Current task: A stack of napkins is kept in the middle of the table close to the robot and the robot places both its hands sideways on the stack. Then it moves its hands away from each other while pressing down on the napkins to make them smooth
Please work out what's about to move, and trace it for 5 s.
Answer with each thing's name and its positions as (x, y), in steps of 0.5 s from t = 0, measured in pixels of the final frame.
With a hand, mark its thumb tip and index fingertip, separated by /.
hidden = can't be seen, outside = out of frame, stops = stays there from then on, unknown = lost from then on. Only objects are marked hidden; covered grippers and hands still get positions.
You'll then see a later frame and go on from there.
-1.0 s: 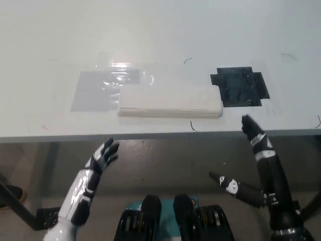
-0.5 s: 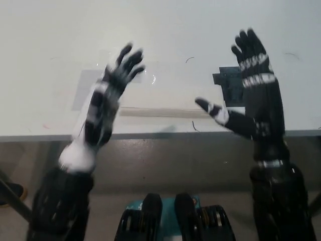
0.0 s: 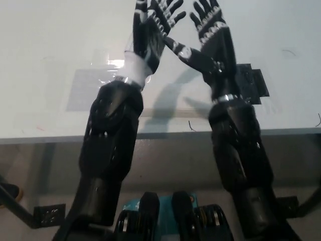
left robot hand: (142, 0)/(161, 0) (144, 0)/(161, 0) (137, 1)/(157, 9) (136, 25)/(153, 34) (138, 42)/(154, 52) (137, 47)/(153, 56) (126, 48)/(142, 56) (88, 47)/(105, 55) (37, 45)/(59, 46) (39, 91)/(62, 84) (53, 154)/(77, 136)
right robot hand: (165, 39)/(210, 0) (160, 27)/(197, 0) (154, 49)/(176, 15) (154, 66)/(183, 39) (155, 73)/(185, 49) (159, 76)/(188, 54) (184, 75)/(213, 54) (202, 74)/(230, 55) (231, 80)/(258, 54) (247, 110)/(281, 78) (242, 154)/(285, 111)

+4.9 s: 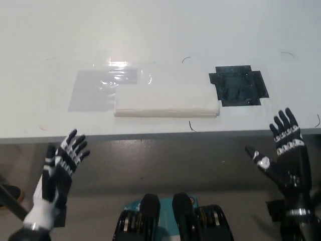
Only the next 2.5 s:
left robot hand: (52, 146)/(75, 131) (60, 189)/(84, 157) (63, 188)/(86, 163) (64, 183)/(85, 159) (61, 178)/(82, 154) (62, 177)/(83, 154)
right robot hand: (246, 148)/(287, 109) (227, 177)/(274, 117) (221, 189)/(259, 138) (222, 188)/(259, 139) (221, 189)/(259, 139) (219, 185)/(256, 135)

